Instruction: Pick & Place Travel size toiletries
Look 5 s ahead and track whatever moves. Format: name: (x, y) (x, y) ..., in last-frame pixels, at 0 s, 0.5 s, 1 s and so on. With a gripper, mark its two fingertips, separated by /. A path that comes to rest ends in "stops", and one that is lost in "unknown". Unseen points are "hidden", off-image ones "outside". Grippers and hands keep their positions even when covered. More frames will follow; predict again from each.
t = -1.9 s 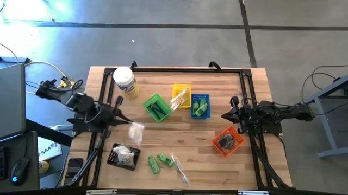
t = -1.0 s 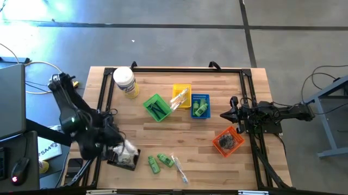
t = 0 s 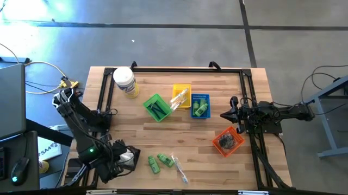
robot's left gripper: (119, 155)/(119, 155) (118, 153)/(118, 153) (119, 151)/(120, 154) (119, 144)/(122, 154) (138, 133)/(137, 139) (138, 125)/(138, 125) (138, 121)/(138, 121) (139, 124)/(139, 124) (139, 123)/(139, 123) (140, 120)/(140, 120) (140, 120)/(140, 120)
robot's right gripper: (221, 115)/(221, 115) (221, 115)/(221, 115) (221, 115)/(221, 115) (221, 115)/(221, 115) (221, 115)/(221, 115) (221, 115)/(221, 115) (221, 115)/(221, 115) (220, 112)/(220, 112) (220, 112)/(220, 112) (218, 110)/(218, 110) (208, 126)/(208, 126)

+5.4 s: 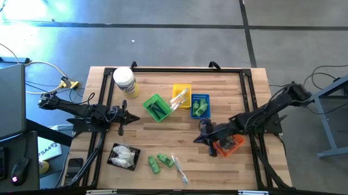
robot's left gripper: (140, 119)/(140, 119) (140, 119)/(140, 119) (140, 119)/(140, 119) (140, 118)/(140, 118) (140, 118)/(140, 118) (140, 118)/(140, 118) (140, 118)/(140, 118) (140, 122)/(140, 122) (153, 138)/(152, 140) (165, 152)/(160, 161) (168, 156)/(163, 166)
robot's right gripper: (194, 142)/(194, 142) (188, 165)/(188, 163) (183, 168)/(185, 159) (178, 166)/(181, 157) (179, 159)/(180, 149) (202, 141)/(202, 139) (216, 126)/(216, 126) (214, 120)/(214, 120) stops

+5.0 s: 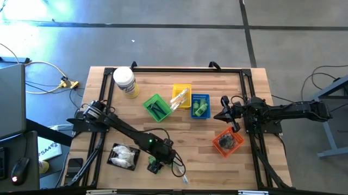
small green bottle: (165, 160) (165, 160) hidden (184, 139) (191, 122) (201, 104) (203, 104) (202, 103) (201, 102) (198, 102) (198, 102)
robot's left gripper: (168, 156)/(163, 166) (168, 156)/(163, 164) (165, 158)/(163, 161) (179, 137)/(177, 141) (194, 118)/(191, 121) (203, 105)/(203, 108) (202, 100)/(203, 103) (201, 102)/(203, 105) (200, 103)/(204, 110) (190, 100)/(191, 110) (158, 134)/(158, 135)

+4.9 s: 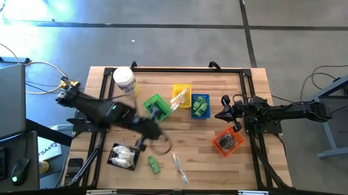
plastic-wrapped toothbrush: (180, 168) (180, 168) (180, 168) (180, 168) (180, 168) (180, 168) (181, 167) (184, 164) (186, 153) (182, 128) (183, 119)
robot's left gripper: (163, 131)/(163, 131) (147, 124)/(147, 124) (146, 128)/(146, 128) (161, 138)/(161, 139) (178, 150)/(173, 156) (179, 159)/(173, 163) (177, 161)/(175, 162) (180, 158)/(179, 158) (182, 146)/(181, 146) (175, 129)/(174, 130) (177, 109)/(177, 110)
robot's right gripper: (215, 116)/(215, 116) (215, 116)/(215, 116) (212, 115)/(212, 115) (212, 115)/(212, 115) (212, 118)/(212, 118) (212, 119)/(212, 119) (212, 119)/(212, 119) (212, 119)/(212, 119) (214, 120)/(214, 120) (213, 117)/(213, 117) (212, 109)/(212, 109)

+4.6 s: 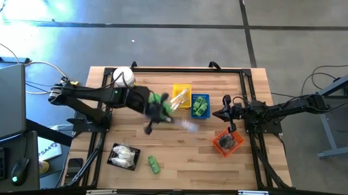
plastic-wrapped toothbrush: (181, 123) (184, 118) (187, 114) (190, 109) (200, 109) (209, 108) (219, 107) (224, 106) (229, 105) (221, 102) (199, 97)
robot's left gripper: (175, 122)/(174, 123) (178, 110)/(178, 111) (187, 111)/(187, 112) (190, 112)/(190, 113) (190, 113)/(190, 114) (182, 111)/(180, 122) (155, 113)/(155, 117) (149, 119)/(149, 119) stops
robot's right gripper: (213, 114)/(213, 114) (209, 107)/(209, 107) (196, 113)/(195, 104) (190, 117)/(188, 107) (189, 112)/(188, 112) (194, 114)/(194, 113) (212, 110)/(212, 109) (225, 105)/(225, 104) (224, 107)/(224, 106) (216, 103)/(216, 103) (196, 99)/(196, 99)

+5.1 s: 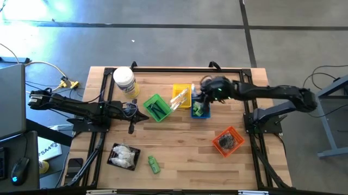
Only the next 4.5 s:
plastic-wrapped toothbrush: (194, 96) (190, 94) (188, 92) (185, 96) (180, 100) (180, 97) stops
robot's right gripper: (193, 99)/(193, 99) (188, 97)/(188, 97) (190, 92)/(190, 92) (183, 100)/(183, 100) (178, 104)/(178, 104) (177, 97)/(177, 98) (179, 99)/(180, 99) (179, 99)/(183, 99) (181, 95)/(185, 94) (197, 81)/(198, 74)

